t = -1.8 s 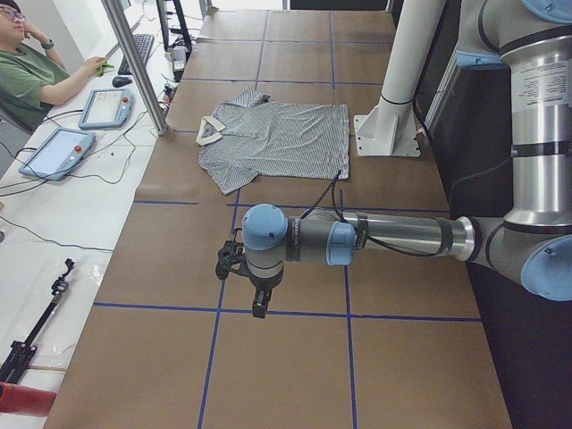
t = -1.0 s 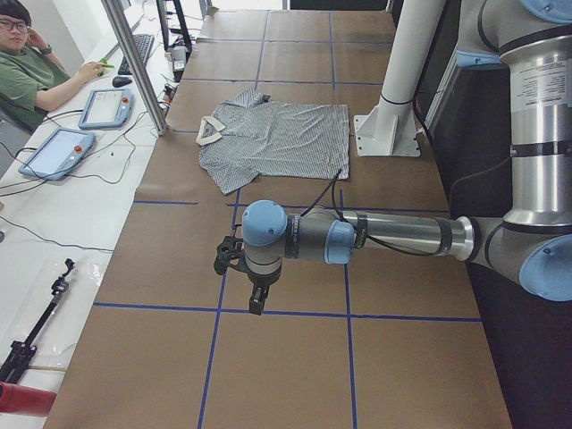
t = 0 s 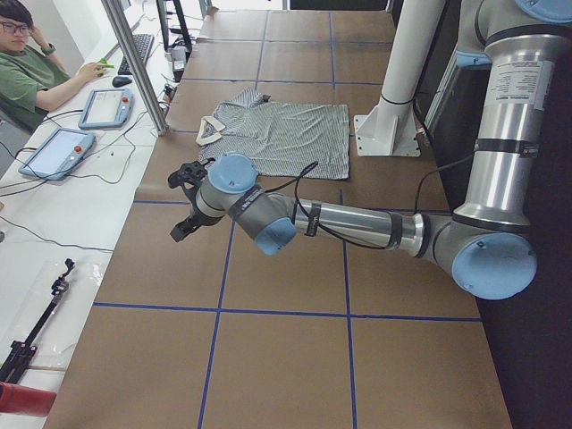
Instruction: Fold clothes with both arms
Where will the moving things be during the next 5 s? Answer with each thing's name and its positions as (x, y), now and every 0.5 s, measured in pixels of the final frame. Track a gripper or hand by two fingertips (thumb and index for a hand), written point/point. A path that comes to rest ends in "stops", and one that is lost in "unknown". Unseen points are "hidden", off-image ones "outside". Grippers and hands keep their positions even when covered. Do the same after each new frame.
human hand on the left: (30, 35)/(24, 26) (30, 41)/(25, 32) (30, 43)/(26, 35) stops
robot's left gripper: (180, 235)/(207, 217) (184, 201)/(203, 180) (197, 189)/(215, 170) stops
robot's right gripper: (270, 3)/outside (252, 22)/(252, 16) (243, 54)/(246, 48) (245, 79)/(248, 73) (246, 87)/(249, 82) (249, 91)/(251, 85) (250, 92)/(251, 87) (250, 92)/(251, 87) (250, 91)/(250, 90) (246, 90)/(246, 90) (243, 92)/(243, 92)

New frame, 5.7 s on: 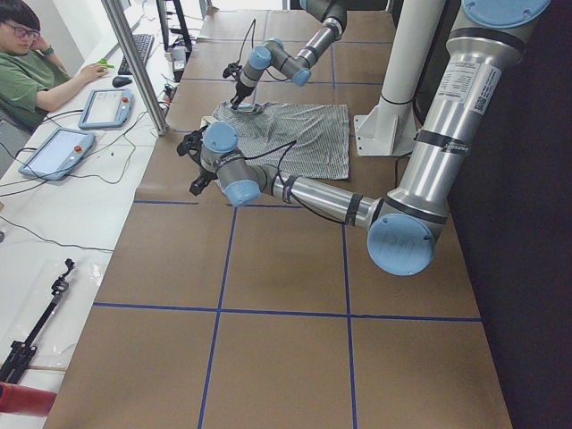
human hand on the left: (32, 46)/(29, 38) (41, 43)/(39, 36) (49, 41)/(50, 34) (57, 39)/(61, 33) (62, 38)/(68, 33) (62, 38)/(68, 34) (63, 38)/(69, 34) (63, 38)/(69, 34) (62, 38)/(68, 33) (58, 31)/(61, 25) (54, 24)/(54, 17)
robot's left gripper: (199, 191)/(217, 173) (199, 191)/(217, 173) (202, 189)/(219, 172) (216, 187)/(226, 168) (230, 189)/(232, 177) (226, 196)/(228, 185) (225, 197)/(227, 187) (225, 197)/(227, 189) (226, 191)/(226, 191) (224, 173)/(224, 173) (228, 151)/(228, 150)
robot's right gripper: (235, 109)/(235, 109) (236, 112)/(236, 111) (229, 108)/(235, 99) (230, 83)/(233, 73) (234, 71)/(235, 62) stops

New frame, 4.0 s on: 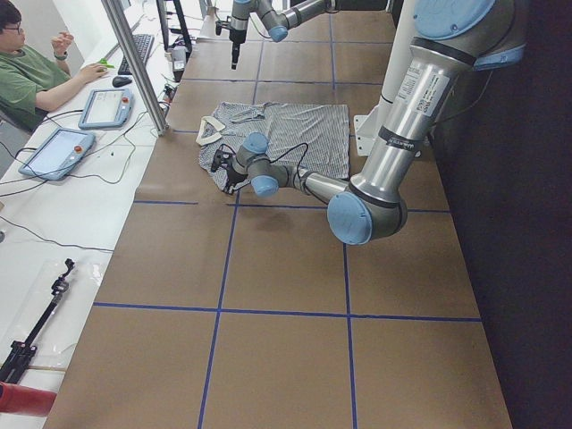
human hand on the left: (63, 38)/(69, 34) (58, 32)/(62, 26) (54, 25)/(55, 18) (51, 20)/(51, 12) (50, 20)/(53, 12) (50, 20)/(54, 12) (51, 20)/(54, 12) (51, 21)/(53, 13) (51, 21)/(49, 13) stops
robot's left gripper: (226, 192)/(226, 191) (224, 176)/(224, 175) (227, 152)/(227, 152) (234, 141)/(234, 141) (237, 137)/(239, 130) (254, 137)/(259, 121) (280, 141)/(286, 123) (309, 161)/(312, 144) (330, 177)/(329, 163) (339, 181)/(338, 169) (343, 182)/(343, 171)
robot's right gripper: (235, 70)/(235, 62) (235, 70)/(235, 62) (235, 70)/(235, 62) (234, 70)/(235, 62) (235, 70)/(236, 61) (261, 77)/(265, 71) (306, 90)/(312, 83) (327, 98)/(332, 92) stops

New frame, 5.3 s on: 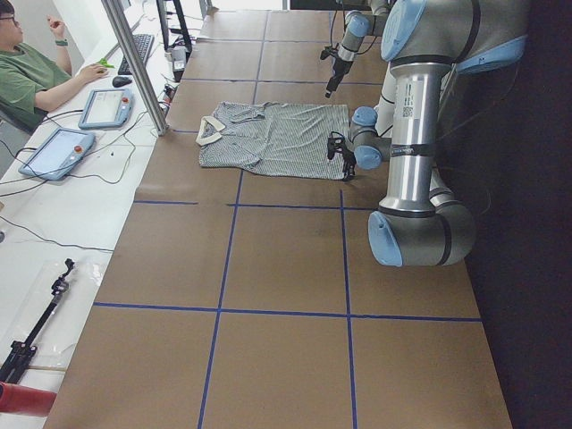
human hand on the left: (50, 25)/(47, 18) (39, 31)/(34, 22) (29, 36)/(23, 26) (30, 36)/(24, 27) (32, 37)/(26, 27) (32, 39)/(27, 30) (32, 41)/(27, 34) (32, 44)/(28, 37) (33, 46)/(29, 39) stops
robot's left gripper: (345, 181)/(344, 172) (345, 178)/(345, 177) (346, 175)/(346, 175) (346, 174)/(346, 174) (346, 175)/(346, 174) (346, 175)/(346, 174) (346, 174)/(346, 174) (346, 173)/(346, 173) (353, 153)/(353, 152) (351, 112)/(351, 112) (315, 116)/(315, 115)
robot's right gripper: (328, 98)/(333, 92) (328, 98)/(334, 92) (334, 104)/(339, 98) (341, 109)/(345, 103) (343, 109)/(347, 104) (345, 110)/(347, 105) (346, 110)/(348, 106) (345, 108)/(345, 107) (340, 91)/(340, 91) (344, 57)/(344, 57) (318, 53)/(318, 53)

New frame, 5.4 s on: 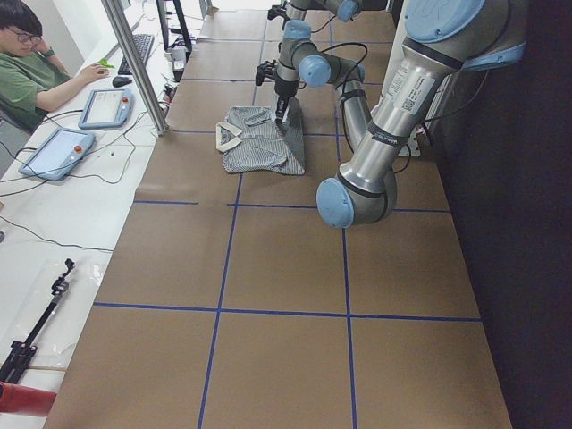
striped polo shirt: (263, 139) (261, 139) (258, 139) (257, 139) (257, 139) (257, 139) (257, 139) (257, 139) (257, 139) (255, 139) (245, 147)
human hand on the left: (34, 49)/(30, 42) (34, 49)/(30, 42) (34, 49)/(30, 42) (34, 49)/(31, 42) (35, 50)/(31, 43) (35, 50)/(31, 43) (35, 50)/(32, 43) (35, 50)/(32, 43) (40, 47)/(39, 39) (55, 38)/(59, 29) (55, 34)/(59, 26)
robot's left gripper: (279, 123)/(279, 123) (247, 139)/(248, 139) (228, 157)/(228, 157) (224, 164)/(225, 164) (226, 167)/(228, 162) (242, 168)/(249, 152) (276, 175)/(279, 160) (290, 173)/(290, 165) (290, 169)/(290, 169) (278, 173)/(278, 173) (236, 183)/(236, 183)
robot's right gripper: (283, 62)/(283, 62) (257, 78)/(257, 78) (241, 93)/(242, 93) (238, 99)/(238, 98) (236, 99)/(237, 97) (232, 93)/(237, 84) stops

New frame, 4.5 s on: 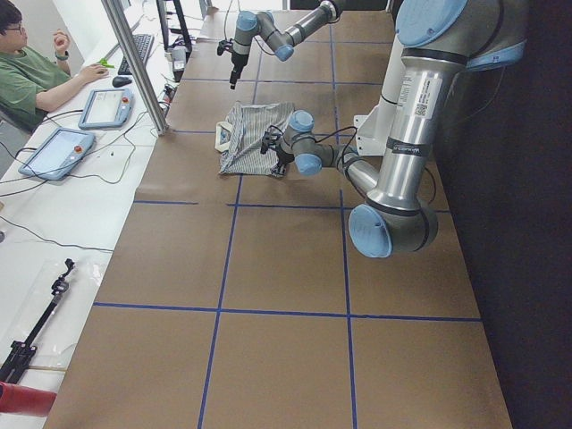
striped polo shirt: (255, 139) (245, 147) (236, 154) (227, 161) (227, 161) (227, 161) (227, 161) (230, 157) (235, 149) (241, 141) (245, 136)
human hand on the left: (55, 38)/(59, 30) (55, 34)/(59, 26) (56, 30)/(59, 22) (56, 26)/(59, 18) (58, 21)/(62, 13) (61, 19)/(66, 11) stops
robot's left gripper: (278, 173)/(278, 172) (236, 183)/(236, 183) (190, 185)/(191, 185) (178, 197)/(181, 193) (174, 199)/(185, 186) (173, 200)/(186, 185) (173, 200)/(186, 185) (174, 199)/(187, 184) (175, 197)/(188, 183) (176, 194)/(188, 180) (176, 192)/(189, 177)
robot's right gripper: (234, 90)/(239, 80) (235, 90)/(240, 81) (235, 90)/(241, 80) (235, 92)/(241, 82) (229, 103)/(237, 97) (225, 119)/(233, 115) (226, 127)/(233, 124) (227, 129)/(232, 127) (229, 124)/(230, 124) (246, 111)/(247, 110) (259, 105)/(260, 104)

